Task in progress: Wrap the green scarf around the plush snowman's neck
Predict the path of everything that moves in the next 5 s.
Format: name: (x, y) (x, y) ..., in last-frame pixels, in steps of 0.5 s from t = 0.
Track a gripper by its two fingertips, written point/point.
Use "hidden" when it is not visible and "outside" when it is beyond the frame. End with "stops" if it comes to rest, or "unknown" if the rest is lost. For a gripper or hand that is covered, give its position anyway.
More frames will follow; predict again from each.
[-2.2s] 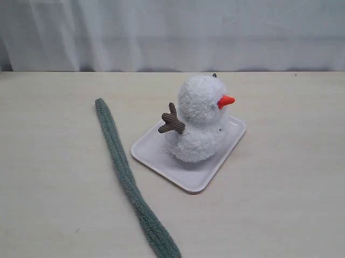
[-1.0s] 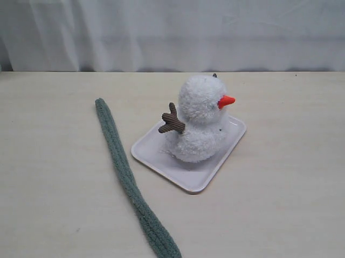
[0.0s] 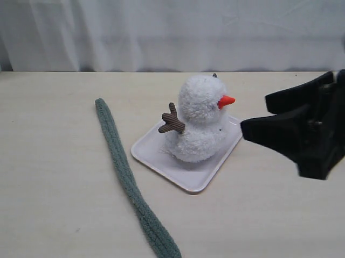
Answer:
green scarf: (133, 188) (133, 188) (133, 188) (133, 188) (133, 187) (134, 176) (140, 139) (180, 120) (206, 107) (183, 118) (182, 117)
robot's right gripper: (238, 130)/(261, 106) (173, 229)/(191, 198) (127, 255)/(154, 219) (138, 247)/(164, 214) (147, 242)/(160, 225) (155, 222)/(157, 219) (138, 124)/(140, 122) (178, 45)/(180, 40) (211, 12)/(212, 8) (175, 52)/(176, 48) (199, 44)/(199, 41)

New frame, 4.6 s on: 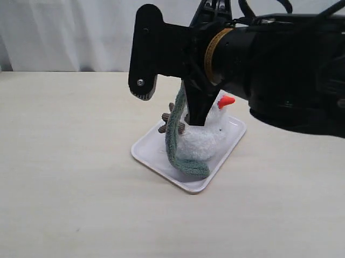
green scarf: (177, 121) (183, 116) (189, 110) (187, 111) (186, 113) (189, 114) (193, 116) stops
robot's right gripper: (181, 53)/(181, 49) (202, 41)/(202, 38) (193, 28)/(194, 25) (189, 31)/(190, 29) (187, 34)/(188, 32) (219, 69)/(220, 68) (231, 96)/(232, 94) (235, 100)/(238, 97) (235, 107)/(254, 91) (220, 114)/(238, 98) (221, 187)/(224, 184)

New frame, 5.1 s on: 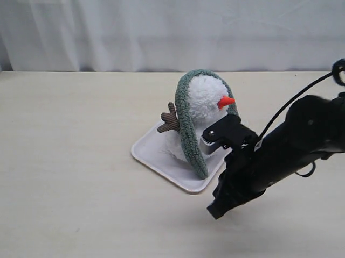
green scarf: (195, 115) (195, 115) (189, 110) (184, 105) (180, 102) (180, 102) (180, 105) (193, 114) (203, 118) stops
white plush snowman: (198, 120) (198, 120) (192, 115) (186, 110) (183, 107) (183, 107) (184, 109) (198, 119) (203, 122) stops
white rectangular tray: (189, 149) (189, 149) (183, 143) (178, 136) (175, 133) (175, 133) (178, 134) (194, 142) (200, 146) stops
robot's right gripper: (216, 197)/(217, 196) (205, 199)/(206, 198) (182, 177)/(183, 176) (170, 173)/(171, 172) (239, 137)/(241, 136) (220, 132)/(222, 131) (217, 140)/(219, 140) (230, 164)/(231, 164) (219, 159)/(220, 158) (231, 67)/(248, 63) (219, 74)/(232, 69)

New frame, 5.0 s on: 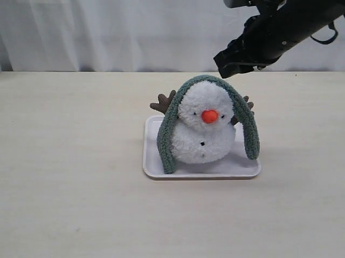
green scarf: (205, 118) (205, 118) (205, 118) (205, 118) (204, 112) (205, 118) (206, 126) (204, 126) (204, 124) (204, 124) (203, 127)
robot's right gripper: (219, 74)/(232, 69) (203, 78)/(213, 71) (205, 84)/(214, 76) (208, 83)/(209, 82) (208, 68)/(209, 67) (205, 78)/(206, 77) (205, 94)/(206, 93) (203, 92)/(212, 87) (220, 74)/(234, 67) (241, 135)/(261, 123) (242, 142)/(244, 141)

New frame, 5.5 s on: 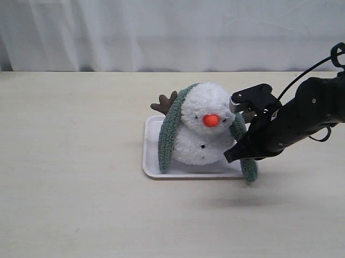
green scarf: (203, 130) (201, 128) (200, 129) (200, 130) (201, 130) (201, 130) (201, 130) (200, 128) (198, 126) (196, 125) (196, 127)
white plush snowman: (205, 124) (204, 123) (204, 123) (204, 123) (204, 123) (204, 123) (204, 123) (202, 122) (201, 119) stops
robot's right gripper: (242, 154)/(244, 153) (239, 147)/(240, 146) (228, 158)/(244, 154) (228, 144)/(253, 137) (180, 148)/(206, 137) (143, 176)/(170, 162) (153, 145)/(178, 136) (153, 137)/(179, 129) (148, 133)/(172, 126) (148, 132)/(172, 125) (159, 130)/(161, 130)

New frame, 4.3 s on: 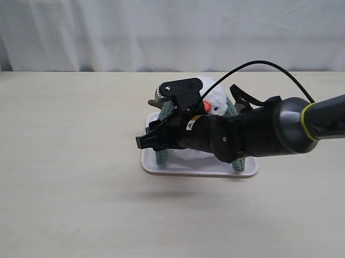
green scarf: (197, 125) (196, 126) (195, 128) (199, 133) (201, 135) stops
robot's right gripper: (148, 133)/(172, 127) (157, 130)/(164, 128) (160, 132)/(162, 132) (163, 152)/(165, 151) (178, 159)/(180, 158) (173, 157)/(187, 147) (161, 78)/(170, 72) (250, 39)/(254, 36) (186, 57)/(189, 55) (175, 86)/(178, 84) (172, 92)/(175, 90)

